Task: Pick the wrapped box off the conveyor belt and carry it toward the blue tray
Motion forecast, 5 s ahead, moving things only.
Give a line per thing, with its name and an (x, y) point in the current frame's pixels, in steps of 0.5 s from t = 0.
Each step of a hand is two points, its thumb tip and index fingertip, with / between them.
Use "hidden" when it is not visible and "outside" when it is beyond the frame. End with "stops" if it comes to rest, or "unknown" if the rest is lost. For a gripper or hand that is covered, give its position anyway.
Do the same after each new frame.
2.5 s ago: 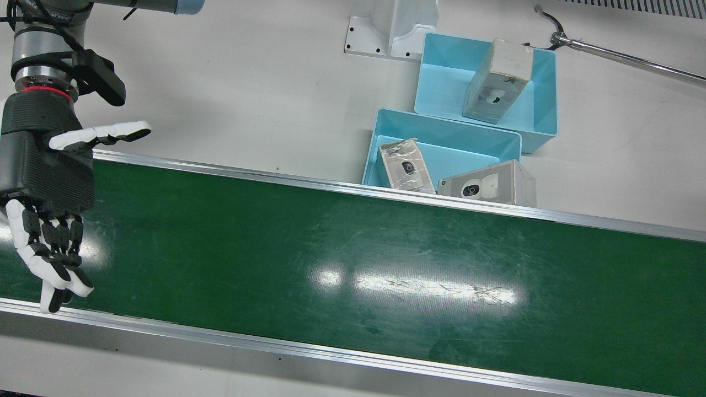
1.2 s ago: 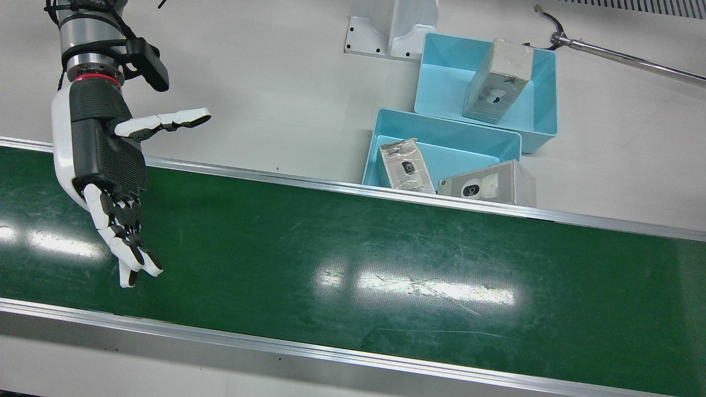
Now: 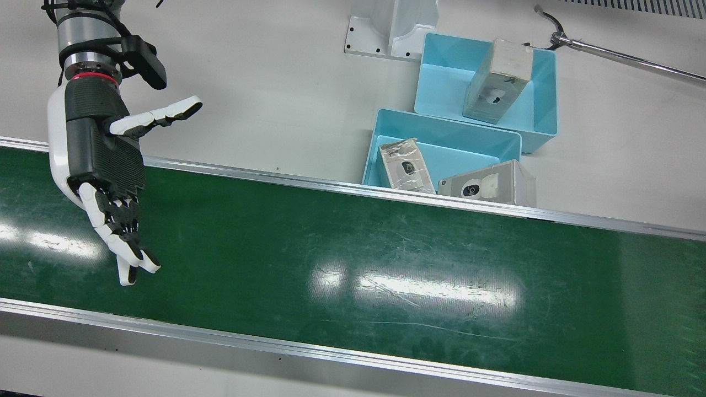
plastic-wrapped white box: hidden hidden (702, 308) (689, 303) (677, 298) (660, 294) (636, 289) (613, 284) (584, 281) (555, 277) (526, 273)
five-fingered robot hand: (200, 103)/(158, 268) (199, 105)/(159, 265) (197, 107)/(161, 263) (194, 100)/(162, 258) (191, 92)/(164, 253) (180, 84)/(145, 242) (171, 88)/(115, 239) (190, 119)/(131, 268) (225, 144)/(169, 283) (256, 156)/(204, 287) (278, 160)/(232, 286)

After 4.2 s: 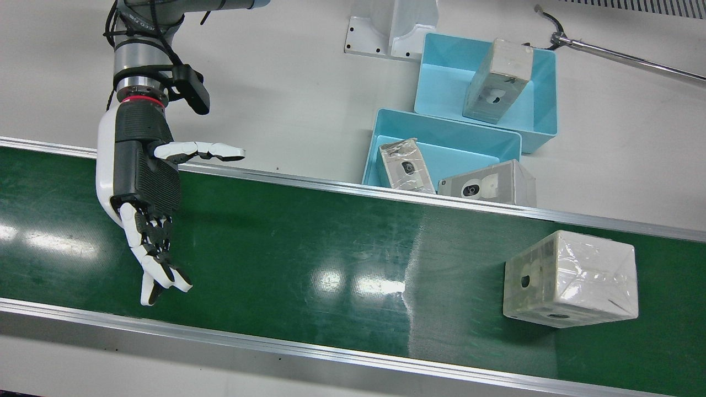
plastic-wrapped white box: (570, 279) (541, 275) (513, 271) (484, 267) (456, 263) (429, 259) (400, 255) (370, 250) (340, 247) (336, 216) (355, 163)
five-fingered robot hand: (244, 154)/(190, 288) (266, 158)/(217, 286) (288, 161)/(244, 285) (294, 156)/(252, 286) (296, 152)/(256, 288) (308, 161)/(267, 294) (319, 173)/(277, 304) (329, 186)/(288, 316) (348, 194)/(315, 307) (365, 170)/(344, 268) (377, 119)/(369, 210)

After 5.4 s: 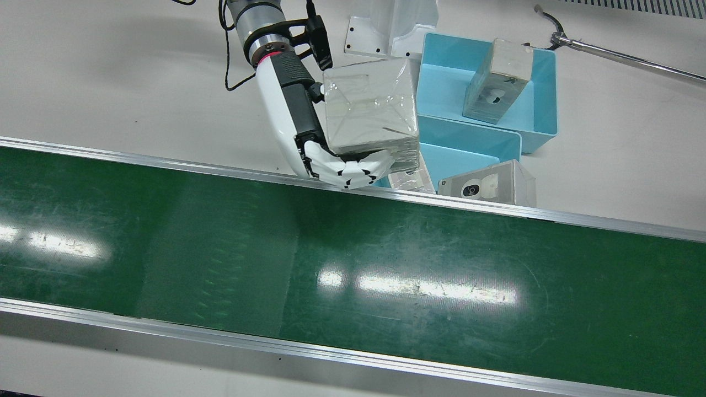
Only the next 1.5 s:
plastic-wrapped white box: (372, 115) (395, 114) (418, 114) (432, 114)
five-fingered robot hand: (388, 73)/(392, 159) (410, 60)/(412, 166) (432, 47)/(432, 174) (446, 39)/(445, 179)

